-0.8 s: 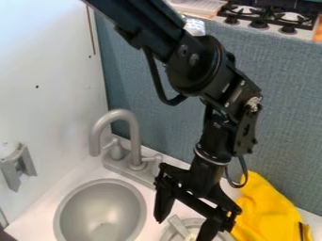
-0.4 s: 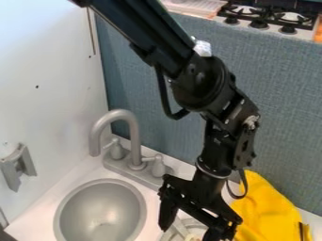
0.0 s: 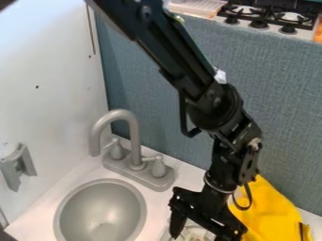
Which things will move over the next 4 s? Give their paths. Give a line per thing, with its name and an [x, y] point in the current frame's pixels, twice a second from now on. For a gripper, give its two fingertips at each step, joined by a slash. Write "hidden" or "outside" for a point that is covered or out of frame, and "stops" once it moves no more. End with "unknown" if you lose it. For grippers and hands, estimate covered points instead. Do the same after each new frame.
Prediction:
toy sushi roll: [193, 239] [193, 239] [193, 239] [193, 239] [176, 226] [151, 227] [124, 239] hidden hidden
black robot gripper: [174, 238]/[213, 239] [171, 236]/[210, 239] [172, 237]/[206, 239] [177, 239]/[203, 239] [160, 232]/[186, 239] [135, 232]/[161, 239] [108, 239]/[131, 239] [110, 239]/[146, 239] [119, 216]/[158, 232]

